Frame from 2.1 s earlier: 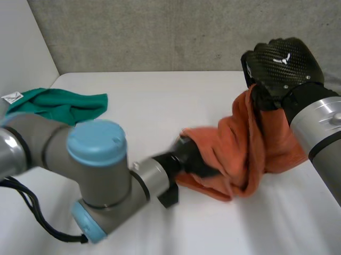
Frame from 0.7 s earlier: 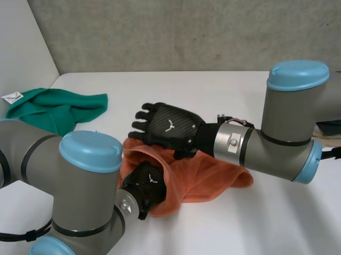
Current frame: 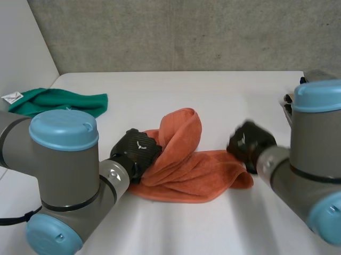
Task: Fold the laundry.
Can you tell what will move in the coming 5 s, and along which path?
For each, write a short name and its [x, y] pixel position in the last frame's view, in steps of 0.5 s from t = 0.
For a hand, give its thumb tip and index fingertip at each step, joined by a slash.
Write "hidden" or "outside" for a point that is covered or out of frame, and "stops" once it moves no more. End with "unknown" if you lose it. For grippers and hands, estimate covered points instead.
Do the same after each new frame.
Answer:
orange towel: [186, 166] [183, 167] [186, 116] [159, 116] [156, 146] [157, 149] [153, 148] [160, 124] [175, 84] [189, 45] [180, 57]
left robot hand: [151, 165]/[161, 149] [154, 168]/[163, 156] [140, 104]/[149, 85] [135, 84]/[142, 66] [128, 137]/[142, 104] [118, 170]/[135, 128] [116, 189]/[130, 154] outside outside outside [78, 58]/[80, 44]
right robot hand: [245, 169]/[229, 148] [208, 144]/[183, 120] [263, 79]/[244, 55] [258, 81]/[247, 63] [239, 123]/[229, 107] [241, 142]/[232, 125] [241, 153]/[232, 136] outside outside outside [282, 70]/[275, 53]

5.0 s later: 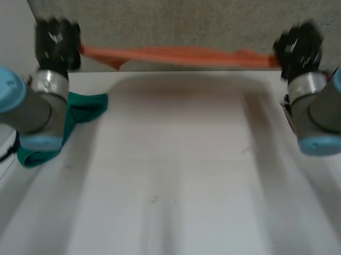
orange towel: [180, 57] [189, 146] [194, 176] [194, 177] [194, 178] [194, 180] [194, 180] [196, 171] [197, 164] stops
left robot hand: [78, 58]/[80, 44] [75, 184]/[86, 165] [85, 180]/[102, 158] [102, 213]/[117, 192] [118, 245]/[133, 225] [117, 240]/[134, 219] [107, 238]/[131, 205] [110, 195]/[129, 169] [111, 164]/[128, 140] [108, 176]/[130, 140] [129, 222]/[150, 180]
right robot hand: [282, 70]/[275, 53] [305, 174]/[288, 158] [323, 172]/[306, 156] [317, 178]/[301, 159] [312, 183]/[295, 161] [311, 186]/[293, 164] [311, 186]/[293, 163] [292, 163]/[278, 142] [276, 146]/[266, 127] [275, 154]/[265, 135] [276, 155]/[265, 135]

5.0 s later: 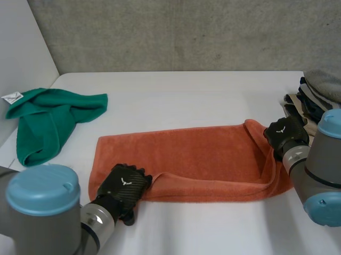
orange towel: [194, 165] [194, 165] [196, 158] [193, 104] [193, 42] [194, 88] [196, 134] [194, 117] [186, 78] [181, 123] [185, 137]
left robot hand: [129, 222]/[150, 180] [117, 183]/[125, 155] [93, 154]/[102, 133] [74, 87]/[80, 75] [64, 28]/[68, 20] [70, 82]/[75, 71] [75, 137]/[82, 121] [75, 109]/[81, 92] [81, 62]/[83, 46] [98, 140]/[102, 124] [90, 169]/[98, 152]
right robot hand: [276, 155]/[265, 135] [276, 159]/[265, 140] [299, 153]/[284, 135] [321, 95]/[308, 78] [318, 40]/[315, 23] [325, 89]/[316, 73] [332, 138]/[318, 124] [329, 106]/[319, 92] [300, 62]/[295, 46] [271, 140]/[259, 121] [285, 164]/[270, 144]

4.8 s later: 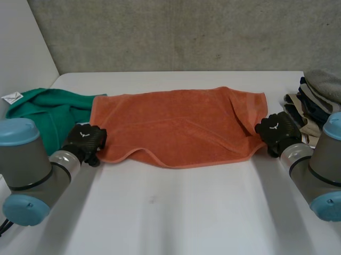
orange towel: [180, 127] [192, 151] [196, 96] [191, 81] [190, 124] [194, 141] [197, 150] [197, 147] [199, 146] [233, 153] [228, 152]
left robot hand: [98, 161]/[104, 144] [78, 181]/[89, 163] [69, 90]/[75, 73] [80, 86]/[83, 69] [75, 128]/[79, 113] [53, 149]/[59, 132] [75, 137]/[84, 118] [97, 127]/[106, 90] [100, 139]/[111, 94] [101, 145]/[112, 98] [100, 144]/[111, 97]
right robot hand: [270, 150]/[257, 130] [309, 183]/[289, 164] [318, 103]/[306, 84] [295, 96]/[288, 75] [294, 154]/[286, 136] [333, 160]/[328, 140] [312, 139]/[301, 122] [294, 121]/[285, 93] [308, 160]/[294, 126] outside [191, 146]/[166, 120]

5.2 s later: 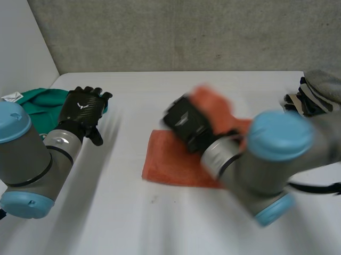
orange towel: [213, 149] [200, 156] [195, 157] [187, 163] [187, 164] [186, 164] [185, 164] [182, 155] [233, 94] [319, 36] [329, 81]
left robot hand: [100, 143]/[111, 95] [123, 137]/[139, 86] [131, 137]/[149, 84] [144, 135]/[158, 81] [166, 181]/[173, 135] [173, 164]/[193, 109] [177, 131]/[214, 63] [176, 132]/[212, 64] [176, 131]/[212, 62] [176, 131]/[212, 63] [176, 136]/[213, 69]
right robot hand: [191, 146]/[166, 120] [235, 176]/[216, 137] [212, 166]/[190, 134] [197, 170]/[172, 127] [208, 181]/[194, 141] [207, 189]/[189, 147] [203, 196]/[177, 151] [200, 177]/[181, 145] [198, 162]/[182, 135] outside outside

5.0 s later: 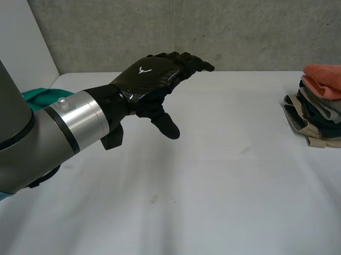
green towel: [52, 120] [52, 120] [52, 120] [100, 108] [149, 96] [168, 118] [181, 82] [161, 105] [150, 125] [155, 114] [162, 128]
left robot hand: [176, 136]/[213, 69] [150, 87]/[171, 11] [39, 124]/[53, 89] [88, 68]/[98, 45] [136, 12]/[142, 1] [160, 34]/[167, 16] [153, 18]/[160, 4] [139, 22]/[144, 5] [131, 33]/[134, 11] [108, 35]/[111, 13] [91, 74]/[94, 54]
right robot hand: outside outside [246, 167]/[221, 120] [255, 165]/[238, 117] [265, 164]/[254, 115] [211, 156]/[210, 125] [232, 51]/[228, 29] [248, 95]/[242, 60] [225, 160]/[219, 114] [203, 146]/[199, 113] [238, 112]/[232, 97]

